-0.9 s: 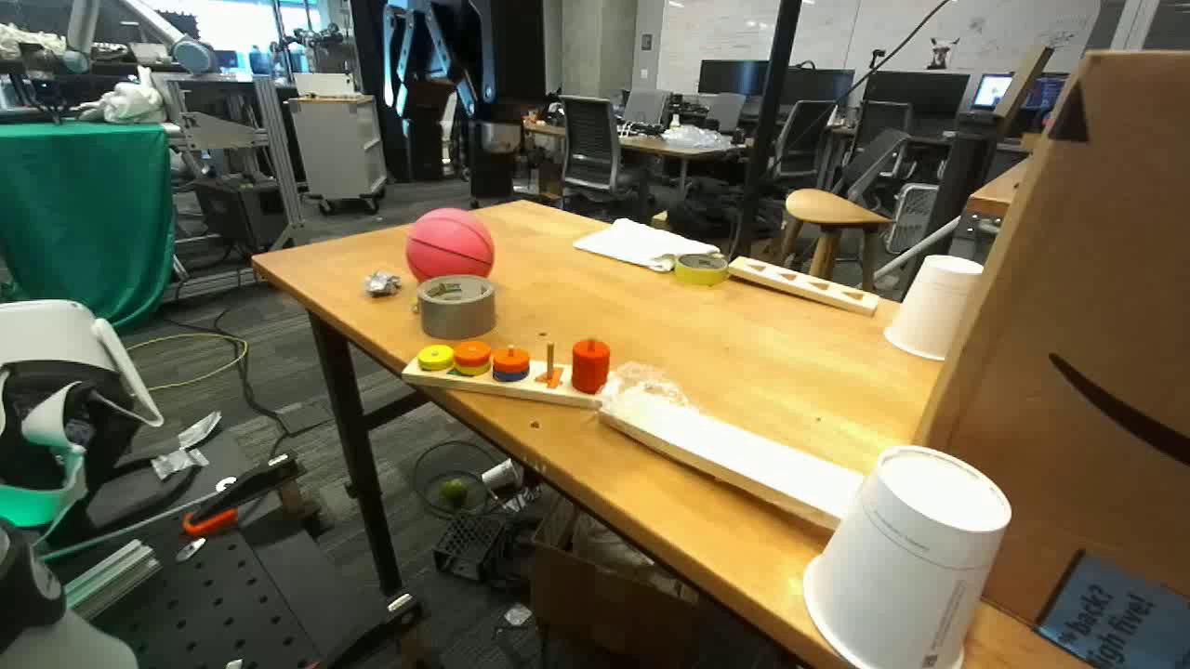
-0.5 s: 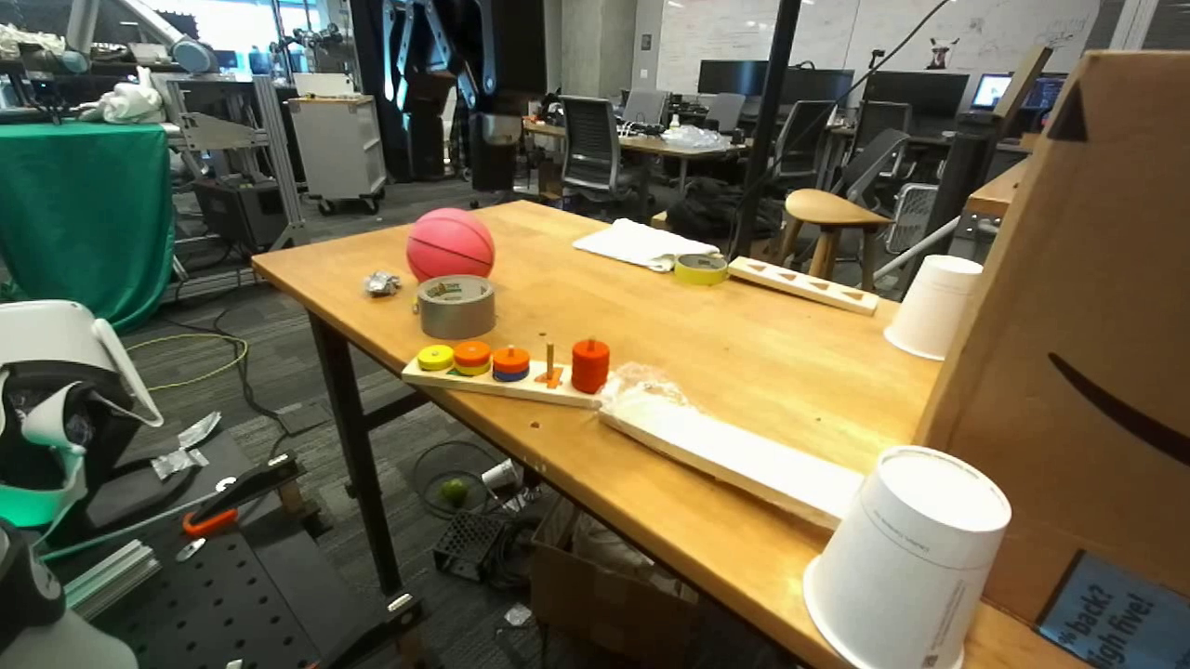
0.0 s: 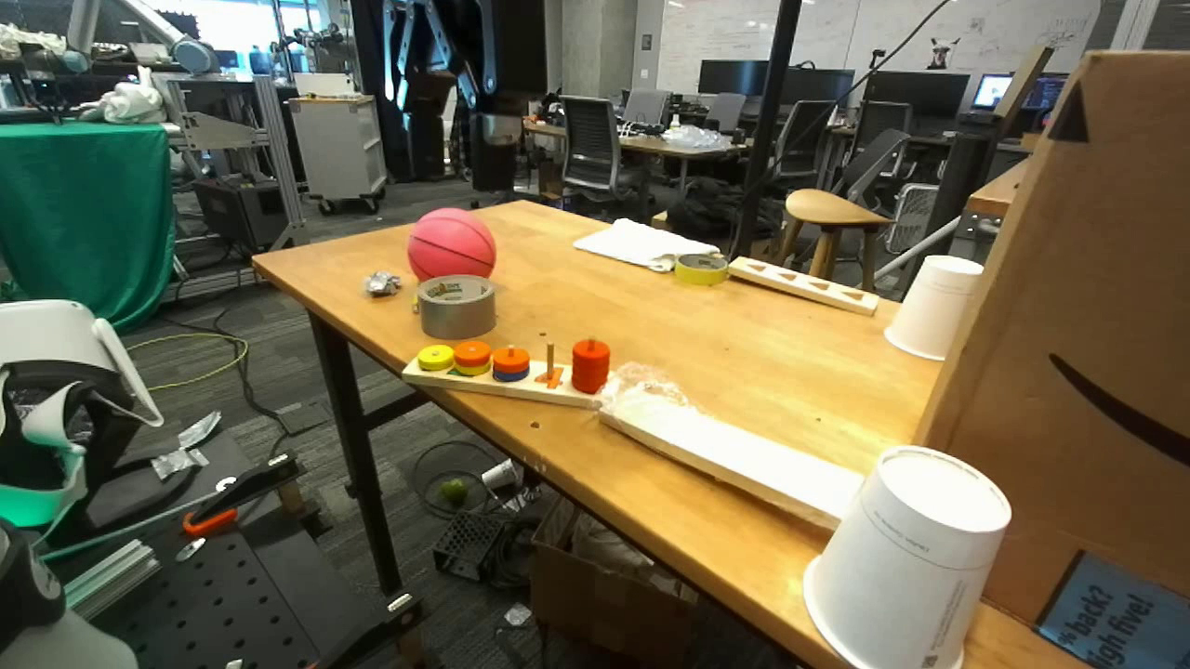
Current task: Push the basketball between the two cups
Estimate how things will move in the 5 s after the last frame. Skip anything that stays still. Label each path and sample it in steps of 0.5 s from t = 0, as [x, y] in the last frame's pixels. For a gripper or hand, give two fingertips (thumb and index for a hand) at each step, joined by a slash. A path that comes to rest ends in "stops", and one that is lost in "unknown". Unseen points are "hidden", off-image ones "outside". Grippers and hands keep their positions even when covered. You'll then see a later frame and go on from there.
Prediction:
pink basketball: [452, 251] [454, 251] [457, 251] [463, 251] [468, 251] [485, 253] [512, 257] [541, 261] [524, 258] [558, 274] [654, 306]
human hand: outside outside outside outside outside [72, 242]/[112, 223] [107, 267]/[144, 252] [170, 313]/[205, 305] outside outside outside
gripper: [494, 193]/[432, 180] [494, 193]/[432, 180] [494, 193]/[432, 180] [471, 204]/[406, 196] [445, 210]/[369, 213] [419, 202]/[336, 216] [414, 164]/[339, 182] [402, 166]/[344, 184] [472, 211]/[431, 224] [567, 265]/[525, 277] [669, 202]/[628, 228]

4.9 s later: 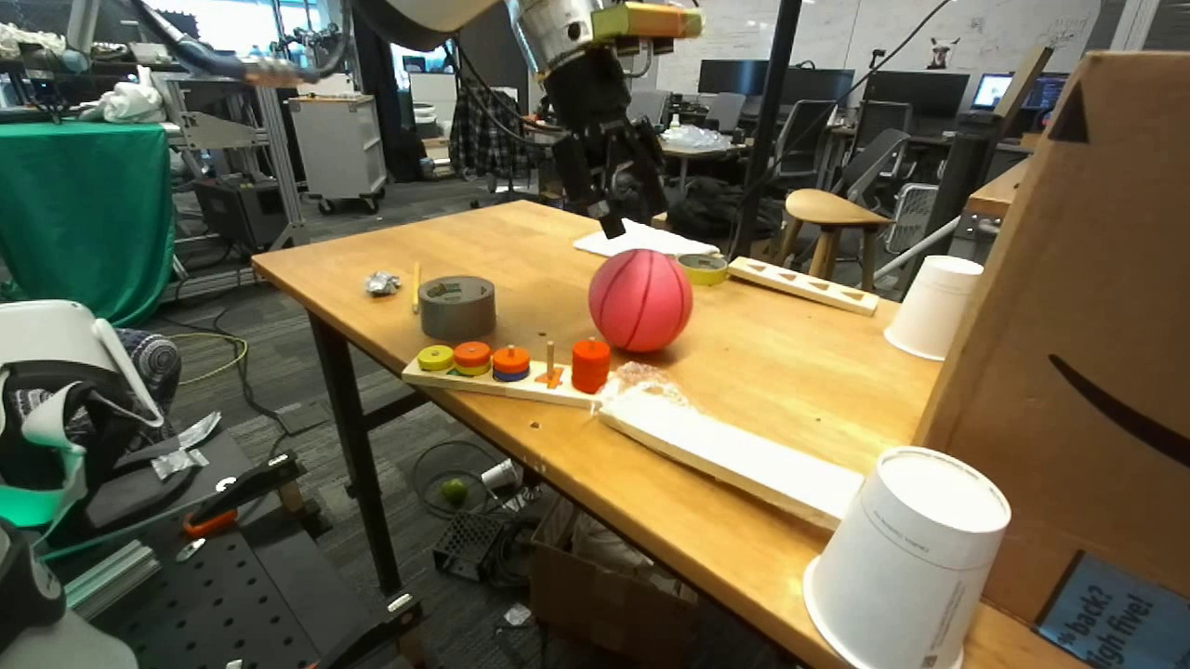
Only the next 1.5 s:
pink basketball: [640, 301] [744, 338] [850, 374] [775, 336]
gripper: [661, 213]/[621, 236] [635, 182]/[576, 232] [550, 172]/[479, 225] [531, 175]/[458, 223]

